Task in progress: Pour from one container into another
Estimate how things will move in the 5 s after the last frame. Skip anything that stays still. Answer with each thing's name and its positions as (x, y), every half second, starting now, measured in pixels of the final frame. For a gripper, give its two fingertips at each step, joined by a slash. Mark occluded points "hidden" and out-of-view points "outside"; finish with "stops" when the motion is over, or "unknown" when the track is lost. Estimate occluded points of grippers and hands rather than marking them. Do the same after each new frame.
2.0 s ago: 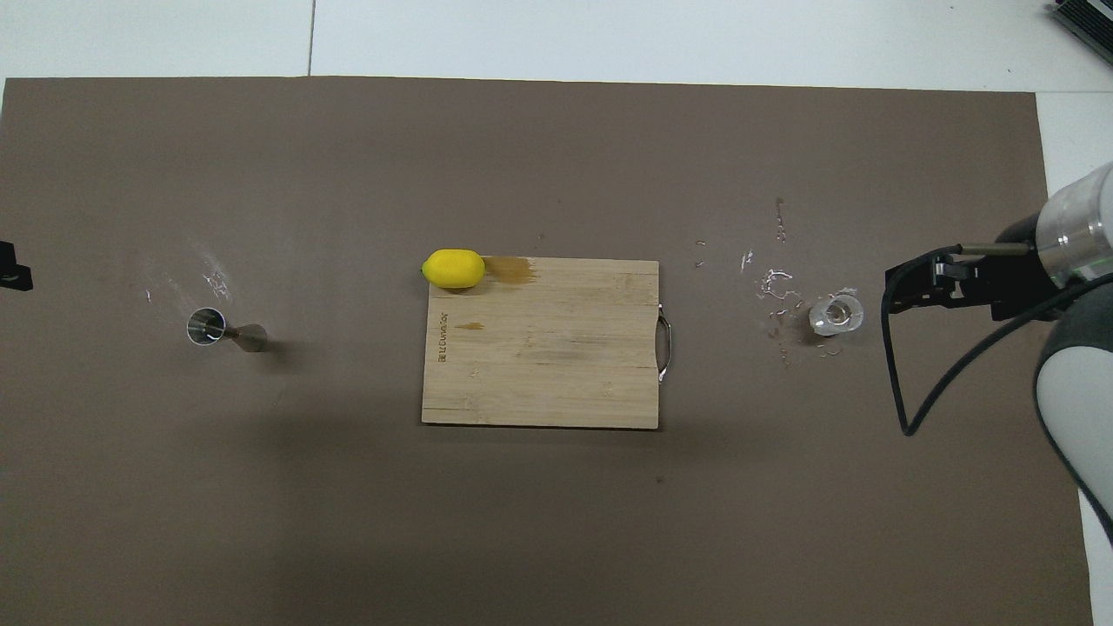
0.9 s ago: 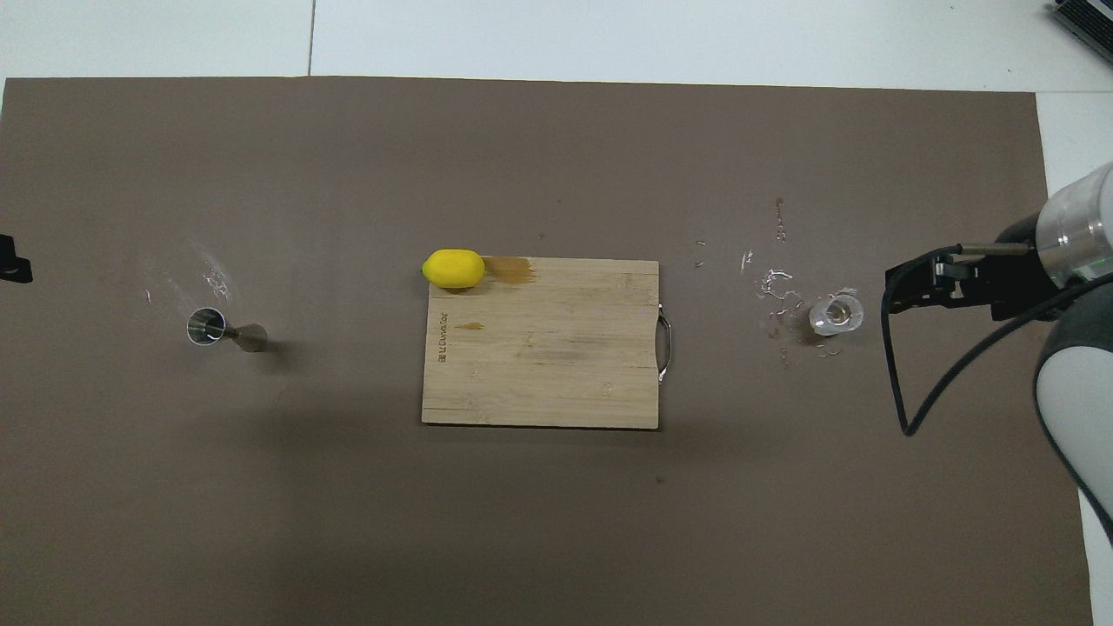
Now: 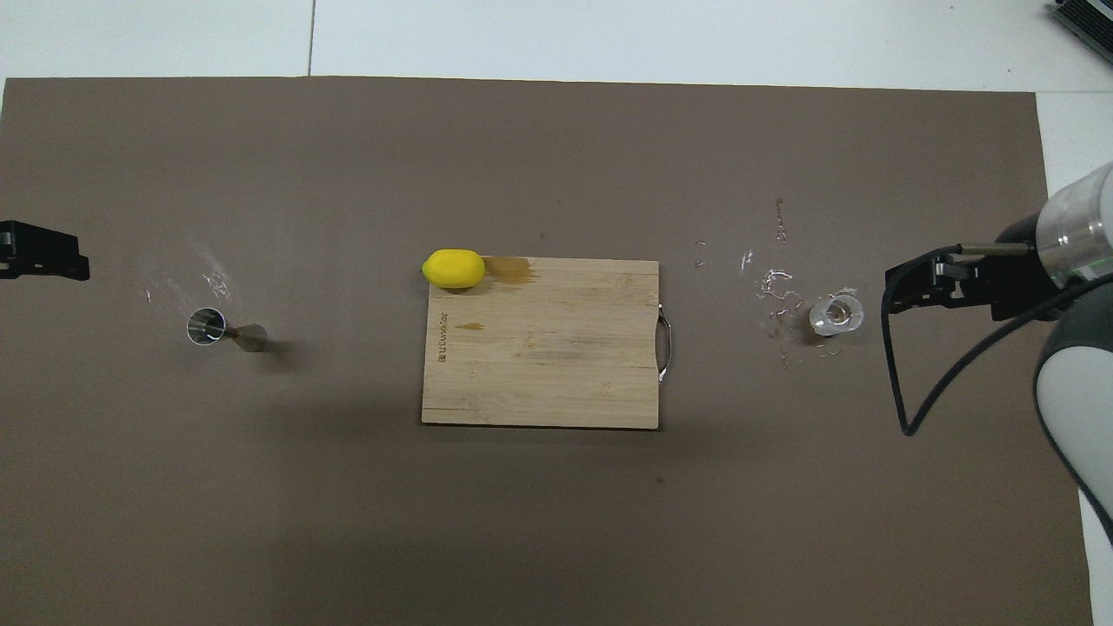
robot's left gripper: (68, 271)/outside (75, 276)/outside (85, 292)/(20, 322) (127, 302)/(90, 330) (170, 298)/(158, 298) (163, 310)/(159, 271) (162, 330)/(165, 268) (182, 340)/(181, 273) (176, 355)/(176, 288) (210, 363)/(213, 297) (212, 350)/(213, 295)

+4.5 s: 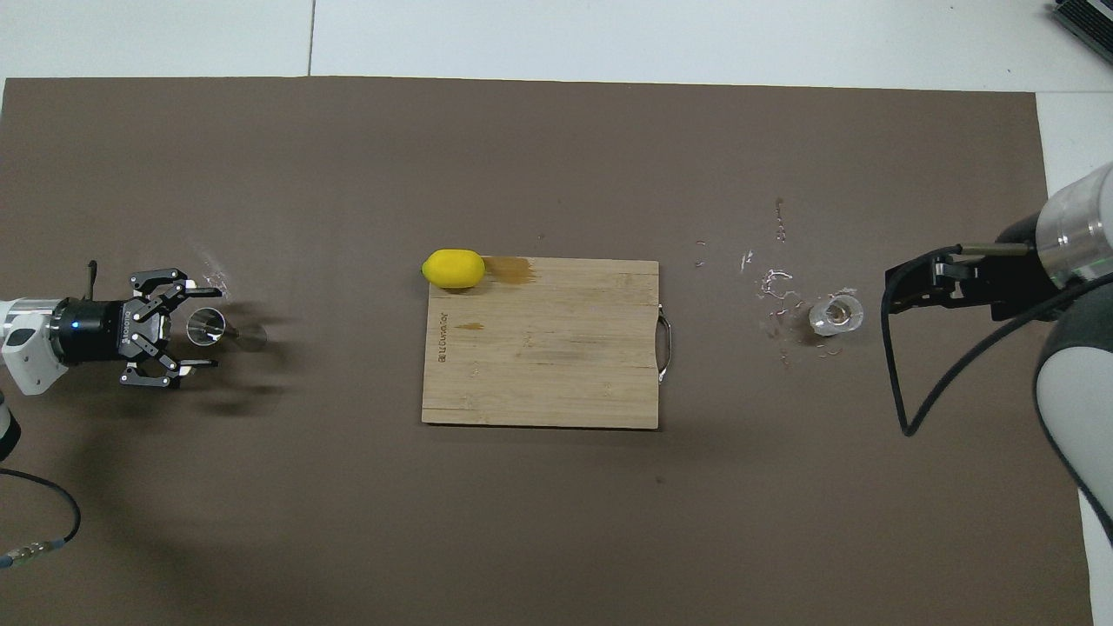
steel jigger: (224, 330) (226, 329) (228, 328) (229, 327) (273, 310) (364, 309) (433, 320) (469, 318) (548, 317) (586, 316) (599, 313)
robot's left gripper: (210, 363)/(213, 297) (212, 350)/(213, 295) (217, 338)/(217, 300) (221, 336)/(221, 301) (288, 314)/(290, 277) (368, 315)/(374, 279) (436, 326)/(443, 290) (470, 327)/(476, 292) (556, 318)/(556, 283) (601, 322)/(599, 285) (599, 326)/(595, 279)
robot's right gripper: (991, 309)/(893, 303) (991, 309)/(893, 303) (991, 309)/(893, 303) (991, 309)/(893, 303) (991, 309)/(893, 303) (991, 309)/(893, 303) (993, 313)/(895, 307) (995, 307)/(897, 295) (968, 331)/(884, 287) (937, 341)/(888, 273) (935, 341)/(913, 272)

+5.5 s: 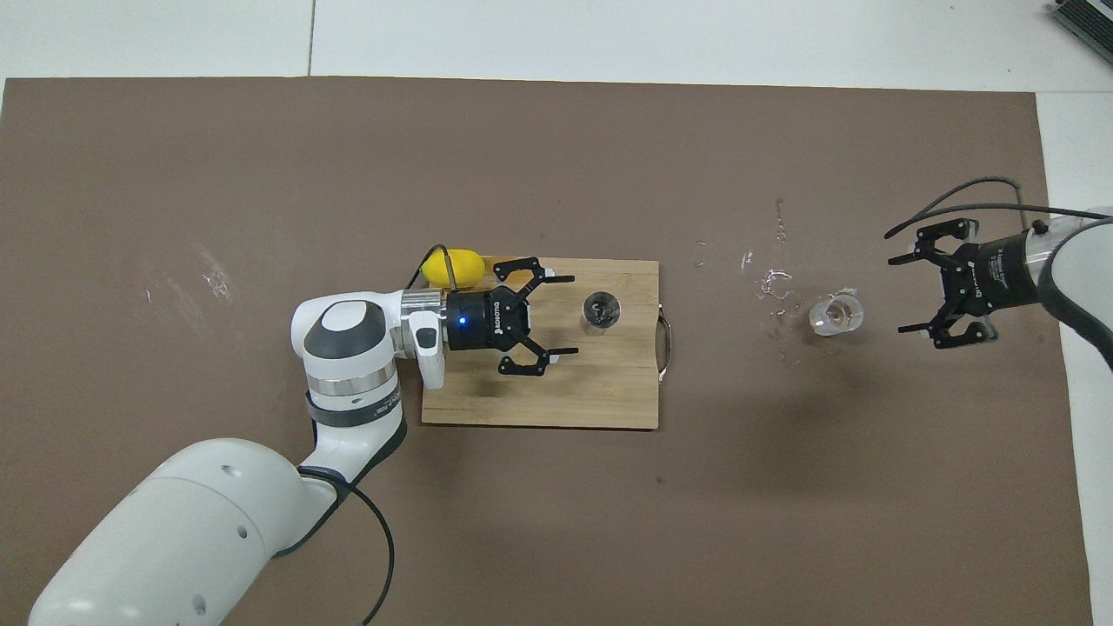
small clear glass: (837, 315) (837, 315) (837, 315) (837, 315) (827, 305) (795, 284) (745, 264) (694, 254) (656, 260) (626, 284) (619, 297)
robot's left gripper: (575, 345)/(571, 279) (487, 359)/(489, 294) (387, 362)/(399, 297) (240, 359)/(270, 294) (147, 354)/(180, 281) (93, 336)/(105, 263) (69, 299)/(30, 247) (1, 264)/outside outside outside outside
robot's right gripper: (902, 326)/(891, 264) (872, 329)/(866, 271) (840, 337)/(837, 284) (831, 334)/(829, 288) (828, 324)/(827, 291) (782, 304)/(781, 269) (722, 284)/(721, 247) (672, 276)/(672, 239) (649, 292)/(645, 255) (636, 305)/(628, 268) (638, 309)/(626, 273)

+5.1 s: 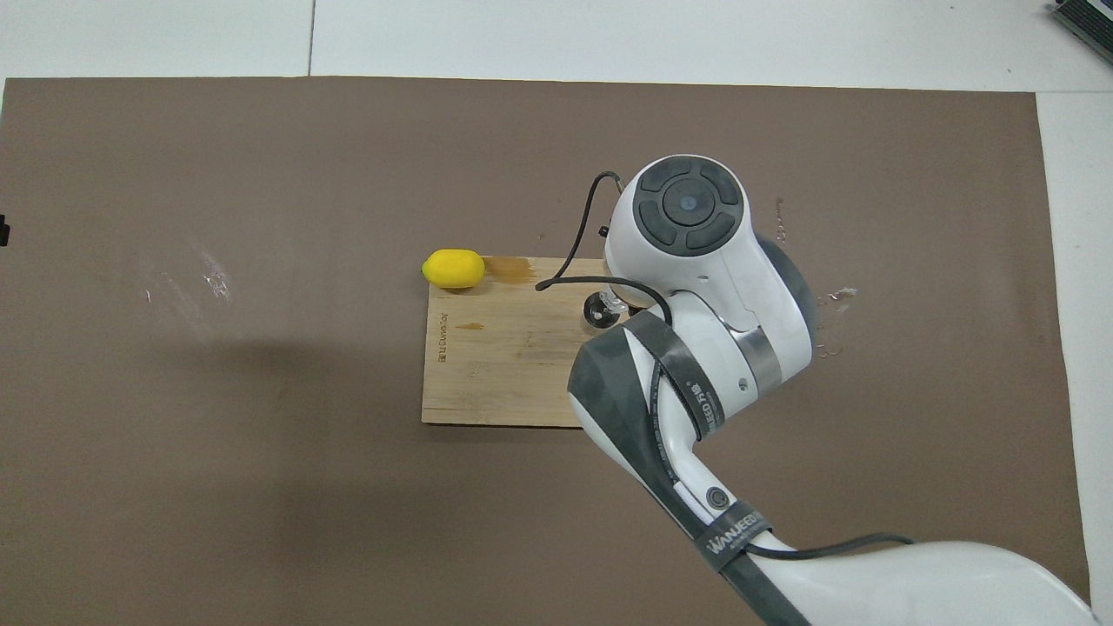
small clear glass: (619, 299) hidden hidden hidden (624, 309) (652, 294) (707, 276) (799, 304) (853, 328) (863, 336) (863, 336)
robot's left gripper: outside outside (25, 245)/outside (9, 254)/outside (20, 249)/outside (18, 251)/outside (14, 252)/outside (17, 250)/outside stops
robot's right gripper: (641, 309)/(628, 274) (641, 315)/(627, 280) (647, 318)/(631, 283) (639, 326)/(625, 290) (642, 324)/(631, 288) (644, 317)/(636, 280) (702, 298)/(697, 263) (798, 321)/(792, 287) (855, 346)/(848, 314) (867, 358)/(857, 307) (918, 351)/(905, 287)

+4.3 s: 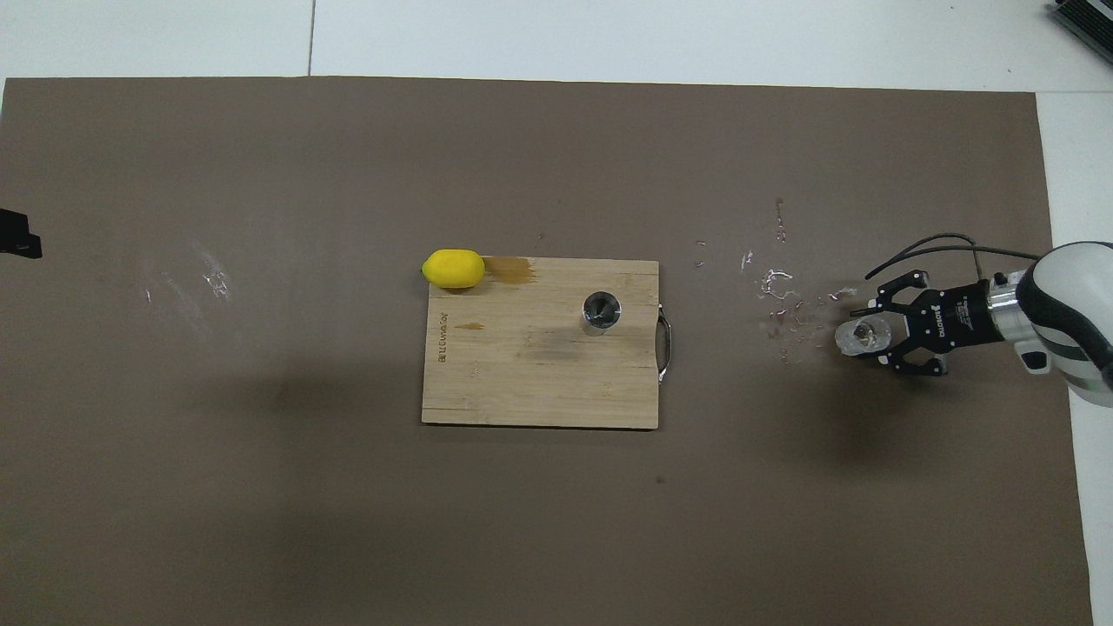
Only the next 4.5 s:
robot's left gripper: (21, 249)/outside (23, 249)/outside (26, 248)/outside (45, 244)/outside (61, 243)/outside (77, 242)/outside (67, 243)/outside stops
robot's right gripper: (859, 352)/(852, 318) (894, 352)/(883, 290) (927, 361)/(897, 299) (902, 359)/(841, 320) (908, 326)/(826, 305) (957, 306)/(864, 289) (987, 311)/(889, 303) stops

